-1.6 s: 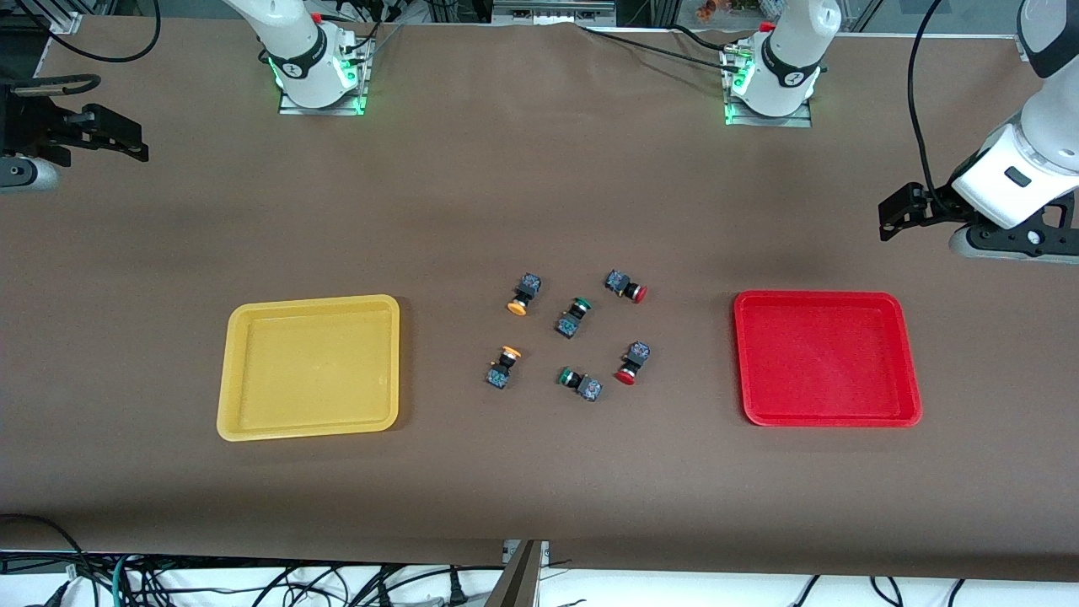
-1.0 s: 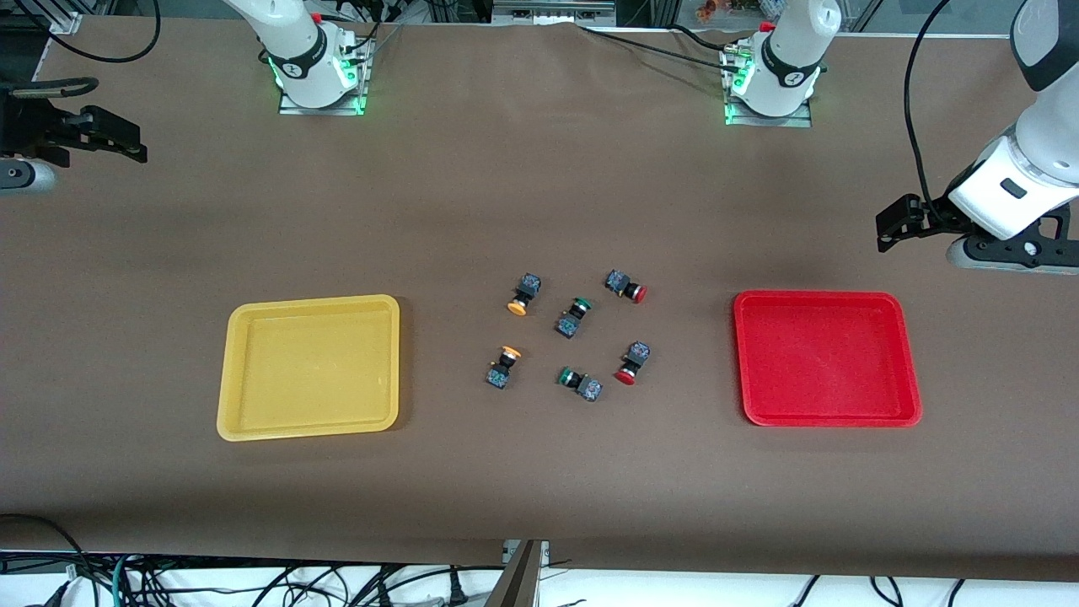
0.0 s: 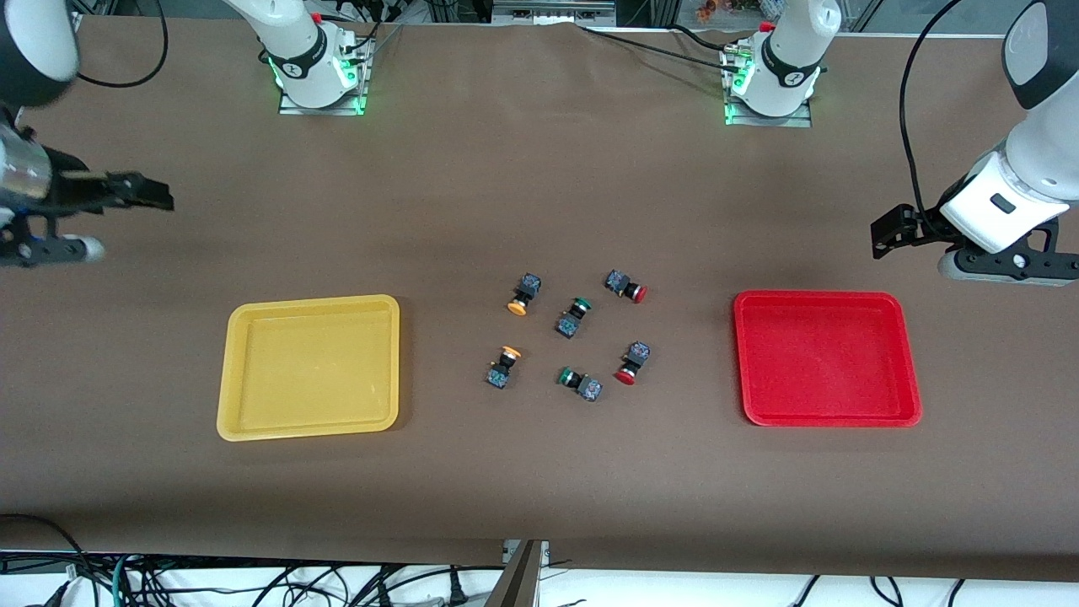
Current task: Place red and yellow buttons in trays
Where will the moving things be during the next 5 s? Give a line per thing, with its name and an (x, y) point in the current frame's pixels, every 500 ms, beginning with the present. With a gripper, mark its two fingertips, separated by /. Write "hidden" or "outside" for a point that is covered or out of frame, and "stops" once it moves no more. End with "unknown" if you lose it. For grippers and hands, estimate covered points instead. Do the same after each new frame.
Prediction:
yellow push button: (524, 293) (524, 293) (524, 293) (524, 293) (524, 293) (511, 299) (489, 307) (432, 324) (332, 342) (278, 346) (271, 347)
robot's left gripper: (877, 253)/(944, 257) (823, 270)/(884, 278) (684, 312)/(738, 323) (618, 356)/(663, 371) (600, 352)/(640, 370) (608, 356)/(639, 369) (640, 346)/(656, 353) (732, 324)/(746, 334) (774, 326)/(785, 338) (761, 325)/(779, 347) (702, 305)/(744, 329)
robot's right gripper: (103, 207)/(167, 204) (222, 282)/(275, 285) (353, 298)/(400, 310) (449, 295)/(488, 316) (488, 289)/(524, 312) (507, 280)/(541, 301) (520, 292)/(535, 302) (425, 320)/(443, 328) (310, 348)/(328, 352) (273, 345)/(290, 348) (258, 346)/(285, 351)

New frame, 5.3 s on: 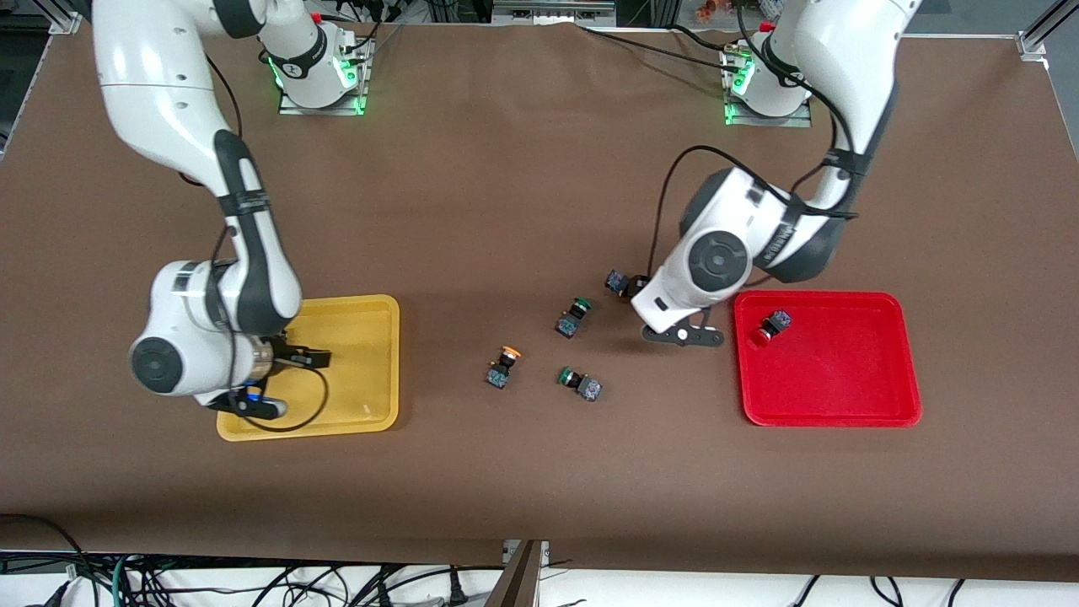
yellow push button: (502, 368) (502, 368) (502, 368) (502, 368) (502, 368) (493, 365) (421, 366) (387, 359) (357, 352) stops
red push button: (625, 287) (625, 287) hidden hidden hidden hidden hidden hidden hidden (823, 364) (823, 364)
robot's left gripper: (646, 293)/(693, 297) (619, 296)/(659, 274) (605, 296)/(635, 268) (613, 291)/(629, 276) (641, 289)/(656, 276) (718, 290)/(740, 282) (800, 301)/(824, 304) (833, 336)/(848, 352) (821, 351)/(836, 376) (839, 316)/(880, 355) (857, 281)/(923, 295)
robot's right gripper: (282, 347)/(325, 356) (399, 322)/(437, 346) (468, 333)/(502, 358) (467, 361)/(504, 382) (477, 370)/(512, 387) (488, 371)/(506, 379) (389, 380)/(410, 384) (352, 369)/(373, 370) (309, 359)/(352, 359) (222, 327)/(274, 322) (147, 249)/(212, 238)

